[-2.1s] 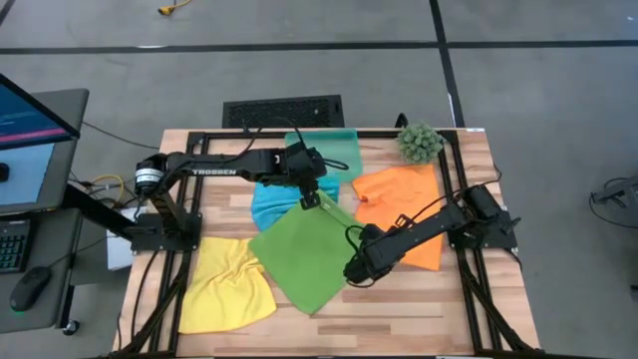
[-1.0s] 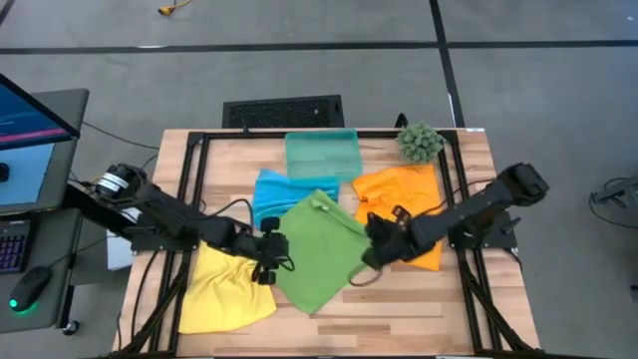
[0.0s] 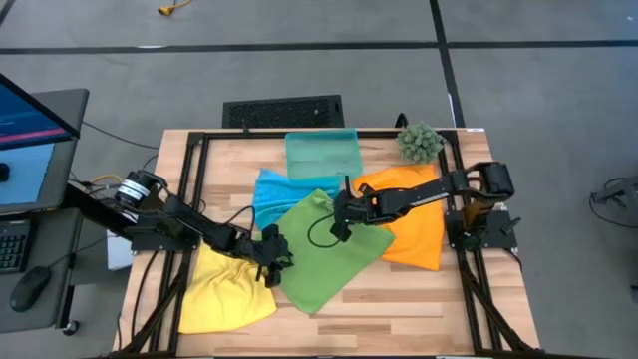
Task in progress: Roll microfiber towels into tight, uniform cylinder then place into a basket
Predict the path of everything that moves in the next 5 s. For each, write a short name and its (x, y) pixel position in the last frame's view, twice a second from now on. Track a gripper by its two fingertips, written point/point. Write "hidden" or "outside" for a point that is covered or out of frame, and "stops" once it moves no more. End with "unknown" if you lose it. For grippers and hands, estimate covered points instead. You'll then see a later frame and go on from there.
green microfiber towel: (318, 250) (318, 250) (318, 250) (318, 249) (319, 248) (314, 250) (307, 253) (302, 255) (302, 256) (305, 259) (309, 269)
robot's left gripper: (293, 257)/(293, 265) (290, 257)/(291, 265) (289, 258)/(290, 266) (289, 258)/(289, 266) (284, 260)/(285, 268) (270, 264)/(271, 272) (274, 264)/(273, 273) (283, 282)/(282, 291) (286, 282)/(285, 290) stops
robot's right gripper: (341, 208)/(341, 208) (339, 207)/(339, 207) (338, 213)/(338, 213) (351, 203)/(351, 203) (356, 197)/(356, 197) (336, 208)/(336, 208) (348, 233)/(348, 233) (359, 259)/(359, 259) (364, 261)/(364, 261) (368, 283)/(368, 283) (377, 304)/(377, 303)

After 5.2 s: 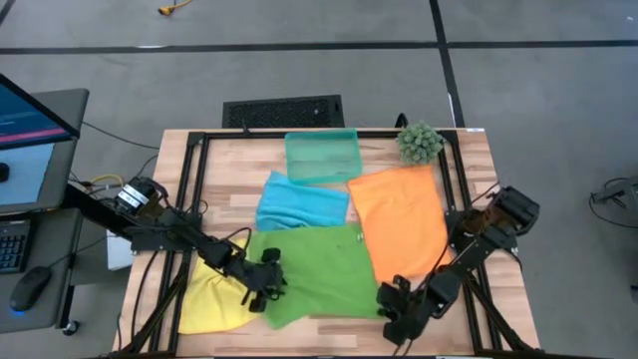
green microfiber towel: (311, 273) (311, 275) (311, 277) (311, 277) (311, 277) (311, 277) (311, 278) (311, 279) (311, 280) (311, 282) (311, 288)
robot's left gripper: (287, 286)/(285, 295) (279, 310)/(275, 320) (272, 319)/(270, 329) (270, 319)/(268, 330) (270, 326)/(268, 336) (269, 326)/(267, 336) (269, 322)/(267, 330) (267, 325)/(267, 326) (267, 325)/(267, 325) (264, 328)/(264, 328) (256, 333)/(256, 333)
robot's right gripper: (378, 314)/(378, 314) (368, 318)/(368, 317) (360, 309)/(360, 305) (358, 320)/(357, 314) (363, 321)/(362, 316) (363, 321)/(362, 316) (366, 324)/(364, 308) (371, 325)/(369, 311) (368, 315)/(368, 312) (368, 319)/(368, 319) (371, 320)/(371, 320)

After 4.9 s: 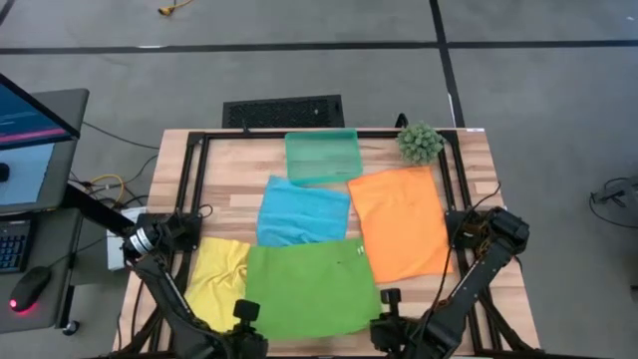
green microfiber towel: (311, 289) (310, 285) (309, 280) (310, 281) (310, 283) (305, 271) (309, 262) (305, 233) (308, 228) (302, 293) (303, 302)
robot's left gripper: (258, 336)/(258, 336) (252, 324)/(252, 324) (251, 315)/(251, 315) (251, 318)/(251, 318) (243, 321)/(243, 321) (257, 302)/(257, 302) (260, 266)/(260, 266) (249, 209)/(249, 209) (237, 236)/(237, 236) (241, 307)/(241, 307) (238, 301)/(238, 301)
robot's right gripper: (371, 322)/(371, 322) (370, 313)/(370, 313) (374, 300)/(374, 300) (376, 301)/(376, 301) (379, 311)/(379, 311) (372, 261)/(372, 261) (369, 246)/(369, 246) (375, 195)/(375, 195) (375, 237)/(375, 237) (373, 309)/(373, 309) (368, 298)/(368, 298)

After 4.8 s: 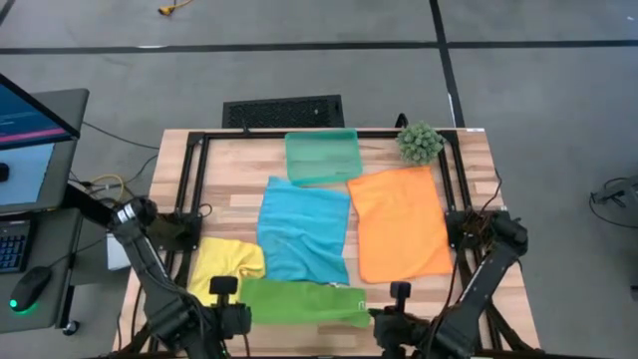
green microfiber towel: (303, 303) (303, 299) (303, 298) (303, 261) (304, 213) (304, 256) (304, 279) (303, 274) stops
robot's left gripper: (237, 320)/(237, 320) (247, 311)/(247, 311) (238, 318)/(238, 318) (253, 237)/(253, 237) (243, 199)/(243, 199) (244, 302)/(244, 302) (238, 316)/(238, 316) (246, 290)/(246, 290) (247, 270)/(247, 270) (249, 266)/(249, 266) (249, 262)/(251, 268)
robot's right gripper: (369, 310)/(369, 310) (367, 293)/(367, 292) (364, 310)/(364, 310) (355, 240)/(355, 240) (367, 196)/(367, 196) (371, 294)/(371, 294) (365, 313)/(365, 313) (360, 268)/(360, 268) (357, 251)/(357, 251) (354, 248)/(355, 246) (354, 251)/(356, 243)

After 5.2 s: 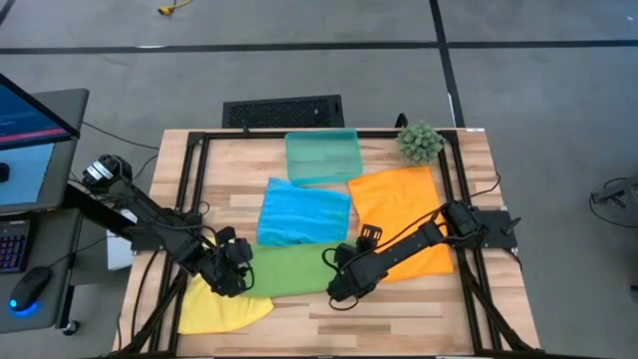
blue microfiber towel: (303, 231) (303, 231) (303, 231) (303, 231) (304, 230) (310, 225) (320, 222) (329, 217) (334, 214) (334, 214) (342, 211)
robot's left gripper: (249, 258)/(252, 268) (271, 260)/(273, 272) (289, 284)/(290, 296) (284, 286)/(285, 297) (278, 289)/(279, 300) (275, 292)/(276, 304) (271, 299)/(271, 310) stops
robot's right gripper: (361, 247)/(364, 238) (370, 234)/(372, 228) (351, 222)/(353, 216) (323, 209)/(323, 209) (313, 220)/(313, 220) (315, 209)/(315, 208) (344, 197)/(344, 196) (370, 185)/(370, 185) (352, 187)/(352, 186) (324, 216)/(324, 216) (326, 233)/(326, 232)

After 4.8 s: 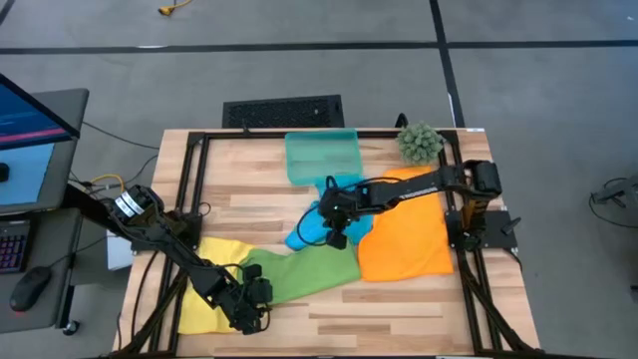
green microfiber towel: (299, 271) (299, 270) (299, 269) (299, 268) (299, 268) (299, 268) (300, 267) (301, 267) (308, 269) (314, 272) (315, 272)
blue microfiber towel: (334, 214) (354, 207) (374, 199) (384, 195) stops
robot's left gripper: (271, 298)/(271, 310) (271, 299)/(271, 310) (270, 298)/(270, 309) (269, 298)/(269, 309) (270, 299)/(269, 310) (273, 299)/(273, 311) (279, 284)/(281, 295) (283, 269)/(286, 278) (295, 248)/(296, 257) (309, 248)/(307, 256) (289, 262)/(287, 271)
robot's right gripper: (324, 227)/(324, 227) (327, 220)/(327, 220) (371, 198)/(371, 197) (398, 196)/(398, 196) (395, 201)/(396, 201) (352, 245)/(352, 245) (341, 250)/(341, 250) (346, 269)/(346, 268) (347, 294)/(347, 294) (347, 309)/(347, 308) (348, 310)/(348, 310)

